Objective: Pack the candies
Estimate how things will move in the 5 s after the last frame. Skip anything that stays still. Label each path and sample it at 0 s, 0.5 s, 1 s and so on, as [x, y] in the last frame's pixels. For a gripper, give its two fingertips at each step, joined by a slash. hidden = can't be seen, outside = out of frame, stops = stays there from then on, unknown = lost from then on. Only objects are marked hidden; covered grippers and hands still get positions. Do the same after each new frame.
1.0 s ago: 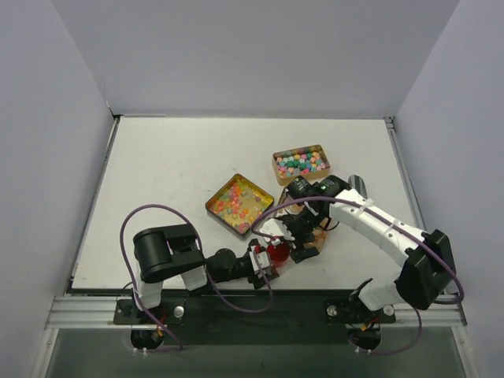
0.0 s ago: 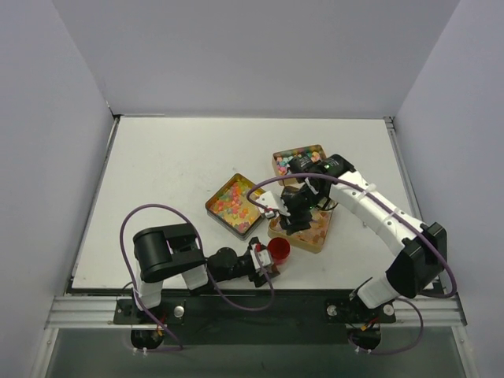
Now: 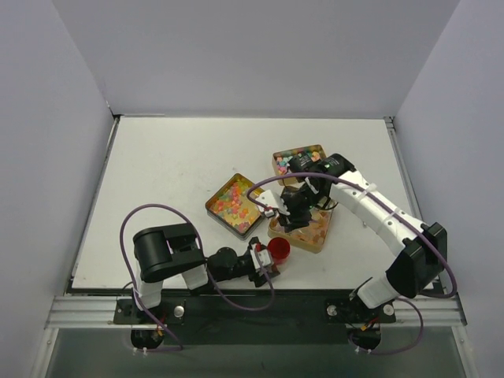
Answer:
robot's right gripper: [285, 232]/[281, 225] [277, 254]/[276, 252] [275, 254]/[274, 251] [286, 235]/[286, 232] [303, 241]/[288, 216] [292, 255]/[271, 237] [303, 256]/[283, 236] [315, 244]/[300, 221] [292, 254]/[270, 236] [296, 261]/[271, 241] [317, 263]/[298, 237]

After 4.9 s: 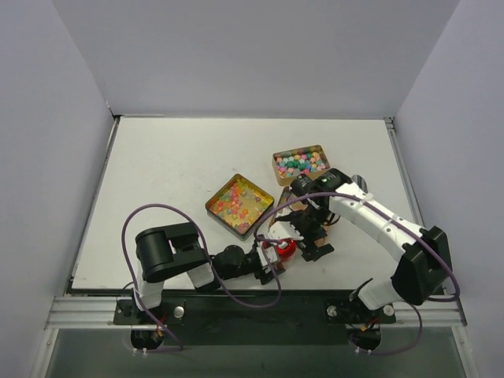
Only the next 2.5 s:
robot's right gripper: [313, 260]/[293, 236] [297, 246]/[283, 217] [295, 255]/[272, 232] [291, 252]/[278, 237] [285, 260]/[279, 241] [297, 259]/[298, 233]

